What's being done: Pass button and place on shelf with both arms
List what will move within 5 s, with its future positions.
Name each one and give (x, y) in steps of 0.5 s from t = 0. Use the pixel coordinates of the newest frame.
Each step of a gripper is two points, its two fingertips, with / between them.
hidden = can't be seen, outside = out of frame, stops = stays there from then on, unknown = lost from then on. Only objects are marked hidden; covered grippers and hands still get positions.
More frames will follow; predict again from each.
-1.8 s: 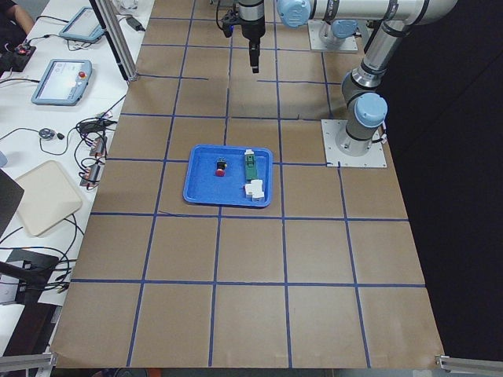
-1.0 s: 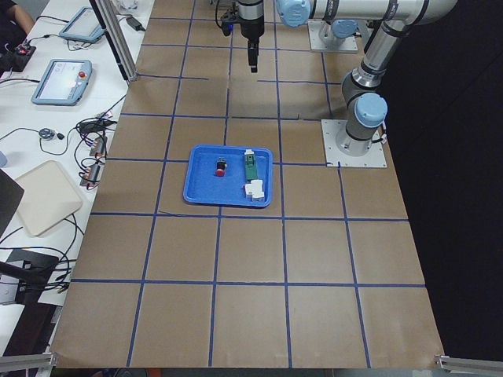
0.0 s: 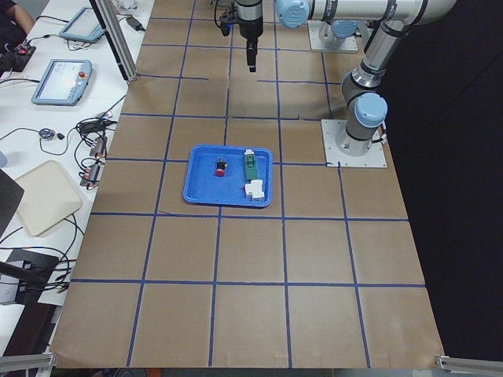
robot's left gripper: (253, 73)/(255, 57) (251, 75)/(252, 60) (243, 94)/(236, 78) (242, 134)/(224, 119) (238, 162)/(216, 150) (226, 171)/(204, 164) (227, 174)/(205, 170) (226, 173)/(204, 171) (228, 173)/(206, 172) stops

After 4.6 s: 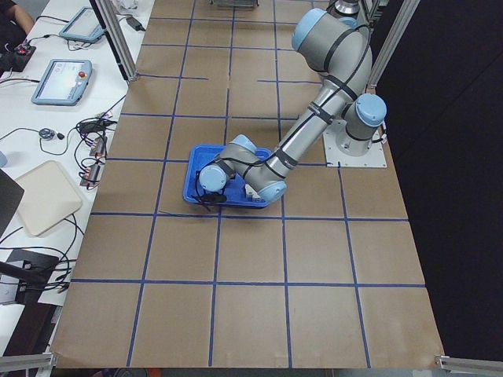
robot's left gripper: (229, 174)/(207, 173) (229, 174)/(207, 173) (228, 172)/(207, 171) (224, 171)/(212, 171) (225, 168)/(216, 168) (221, 155)/(211, 154) (216, 109)/(207, 108) (224, 56)/(215, 56) (230, 35)/(222, 35) (237, 27)/(229, 27) (242, 21)/(234, 21)

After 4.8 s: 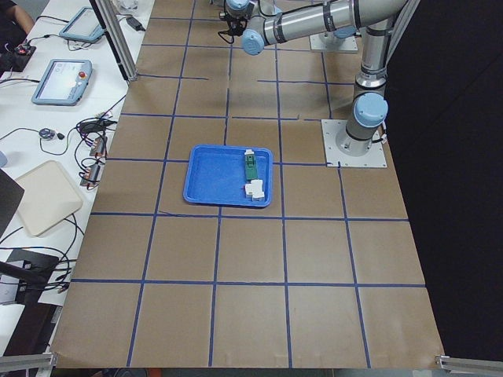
robot's left gripper: (241, 22)/(232, 23) (244, 17)/(235, 18) (246, 13)/(238, 13) (247, 11)/(238, 12) (246, 11)/(238, 11) (248, 6)/(235, 8) (248, 7)/(230, 8) (231, 29)/(212, 26) (228, 65)/(209, 57) (239, 79)/(223, 65) (246, 73)/(239, 57)
robot's right gripper: outside (253, 2)/(234, 2) (252, 7)/(233, 7) (250, 9)/(235, 8) (247, 9)/(237, 9) (246, 9)/(237, 9) (245, 9)/(237, 8) outside outside outside outside

